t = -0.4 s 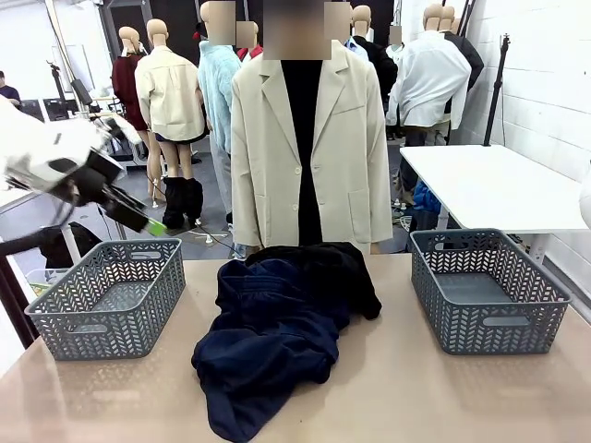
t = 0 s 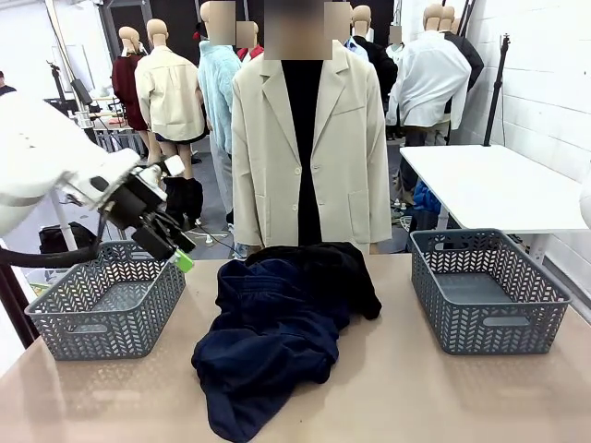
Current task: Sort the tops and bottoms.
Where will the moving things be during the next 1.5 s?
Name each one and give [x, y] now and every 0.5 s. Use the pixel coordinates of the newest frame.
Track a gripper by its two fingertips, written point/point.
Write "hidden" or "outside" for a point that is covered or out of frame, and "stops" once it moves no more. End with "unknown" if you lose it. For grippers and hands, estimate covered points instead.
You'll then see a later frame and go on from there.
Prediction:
robot's left gripper: [191, 267]/[193, 249] [208, 285]/[216, 266] [208, 285]/[215, 265] [222, 286]/[228, 264]

